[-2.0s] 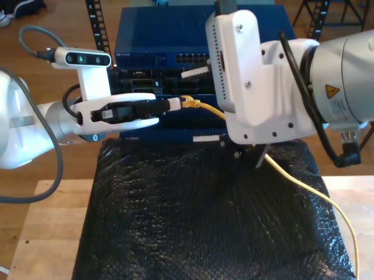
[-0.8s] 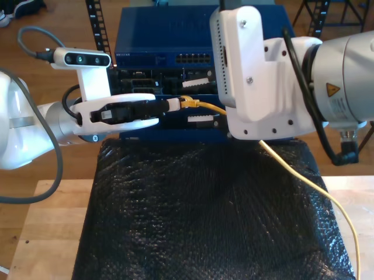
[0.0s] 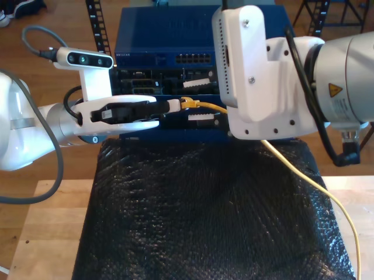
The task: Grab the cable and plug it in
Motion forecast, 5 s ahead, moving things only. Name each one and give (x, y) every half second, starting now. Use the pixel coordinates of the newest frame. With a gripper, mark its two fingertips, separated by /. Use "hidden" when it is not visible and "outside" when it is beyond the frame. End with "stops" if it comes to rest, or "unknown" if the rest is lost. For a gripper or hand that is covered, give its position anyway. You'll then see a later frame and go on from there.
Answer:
yellow ethernet cable: (297, 172) (298, 171) (299, 171) (300, 171) (301, 170) (298, 171) (297, 171) (299, 170) (304, 164) stops
robot's left gripper: (179, 111)/(175, 111) (180, 111)/(175, 111) (180, 111)/(175, 111) (180, 111)/(175, 111) (179, 111)/(175, 111) (182, 107)/(162, 106) (183, 100)/(155, 100) (183, 101)/(155, 100) (184, 101)/(156, 101) (186, 101)/(160, 100) (187, 101)/(161, 100)
robot's right gripper: (198, 114)/(194, 88) (196, 113)/(194, 92) (196, 111)/(194, 94) (196, 111)/(194, 95) (194, 113)/(193, 103) (192, 113)/(191, 104) (192, 112)/(192, 104) (193, 110)/(193, 101) (213, 96)/(212, 88) stops

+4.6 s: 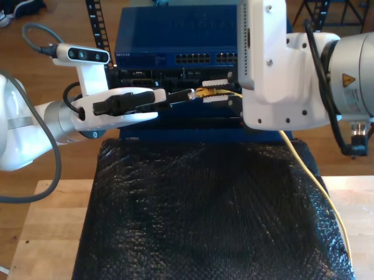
yellow ethernet cable: (303, 165) (302, 166) (301, 166) (299, 167) (296, 176) (295, 196) (292, 207) stops
robot's left gripper: (186, 101)/(160, 100) (187, 102)/(161, 100) (185, 107)/(162, 105) (179, 108)/(161, 106) (164, 117)/(153, 116) (148, 134)/(144, 135) (135, 148)/(134, 151) (134, 152)/(134, 155) (132, 162)/(133, 166) (126, 170)/(128, 174) (122, 176)/(124, 180)
robot's right gripper: (212, 97)/(212, 89) (212, 98)/(212, 90) (211, 100)/(210, 92) (212, 101)/(212, 93) (210, 124)/(210, 117) (218, 168)/(218, 163) (221, 177)/(220, 160) (227, 185)/(226, 167) (223, 186)/(223, 169) (222, 180)/(225, 163) (214, 190)/(221, 168)

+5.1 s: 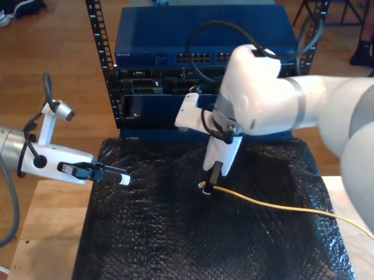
robot's left gripper: (121, 177)/(123, 181) (114, 181)/(117, 185) (114, 181)/(117, 185) (115, 182)/(117, 186) (115, 184)/(118, 188) stops
robot's right gripper: (212, 188)/(218, 166) (218, 191)/(226, 164) (207, 192)/(218, 167) (210, 191)/(223, 167) (214, 196)/(228, 173) (209, 196)/(221, 178) (207, 194)/(216, 181) (214, 189)/(219, 179) (211, 186)/(217, 178) (214, 186)/(216, 182) (209, 178)/(211, 174)

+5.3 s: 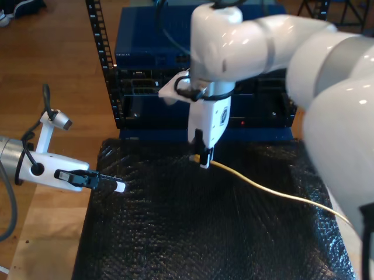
yellow ethernet cable: (289, 197) (293, 195) (297, 194) (301, 193) (296, 198) (296, 195) (295, 192) (295, 189) (293, 189) (291, 189) (289, 189)
robot's left gripper: (117, 185)/(119, 188) (120, 182)/(121, 186) (156, 156)/(154, 169) (190, 139)/(186, 156) (198, 133)/(193, 149) (197, 134)/(192, 150) (195, 126)/(191, 141) (194, 120)/(191, 135) (195, 126)/(191, 141) stops
robot's right gripper: (210, 163)/(212, 159) (237, 141)/(239, 139) (244, 136)/(244, 133) (250, 138)/(250, 135) (222, 148)/(222, 144) (225, 145)/(226, 142) (221, 147)/(222, 143) (224, 139)/(225, 134) (219, 139)/(220, 134) (218, 139)/(219, 134) (213, 143)/(214, 138)

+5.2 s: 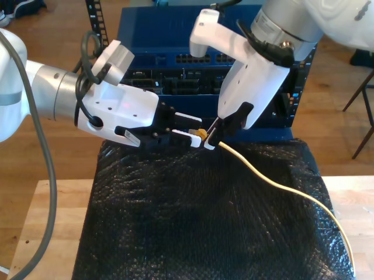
yellow ethernet cable: (289, 189) (289, 189) (289, 189) (289, 189) (289, 188) (289, 187) (289, 183) (290, 173) (290, 167) (290, 165) (289, 164)
robot's left gripper: (192, 126)/(191, 141) (192, 129)/(192, 141) (193, 131)/(193, 139) (194, 132)/(194, 139) (194, 134)/(194, 139) (192, 132)/(192, 135) (195, 134)/(195, 136) (189, 118)/(188, 120) (182, 102)/(179, 103) (176, 96)/(173, 97) (174, 97)/(170, 98)
robot's right gripper: (213, 143)/(214, 138) (213, 142)/(214, 137) (213, 142)/(214, 137) (212, 141)/(213, 136) (212, 140)/(213, 136) (215, 145)/(218, 128) (231, 128)/(229, 86) (237, 107)/(232, 57) (222, 121)/(209, 57) (202, 124)/(190, 59) (203, 114)/(194, 58)

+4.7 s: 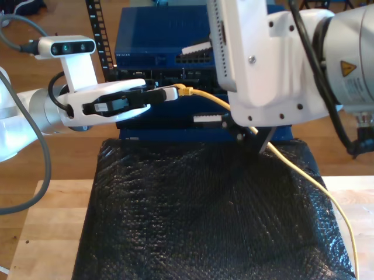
yellow ethernet cable: (290, 164) (289, 164) (289, 165) (289, 165) (289, 165) (289, 166) (289, 167) (292, 163) (292, 160) (290, 158) (296, 150)
robot's left gripper: (175, 97)/(171, 98) (173, 94)/(168, 95) (173, 96)/(168, 96) (173, 96)/(169, 96) (173, 97)/(169, 97) (173, 98)/(168, 98) (172, 98)/(167, 99) (172, 99)/(167, 99) (172, 100)/(164, 100) (177, 92)/(139, 94) (126, 57)/(102, 60)
robot's right gripper: (204, 116)/(194, 53) (202, 112)/(194, 61) (199, 107)/(193, 70) (197, 103)/(193, 75) (195, 100)/(191, 76) (192, 100)/(189, 79) (189, 103)/(186, 83) (188, 102)/(185, 85) (186, 96)/(184, 88) (182, 90)/(181, 82) (196, 76)/(196, 69)

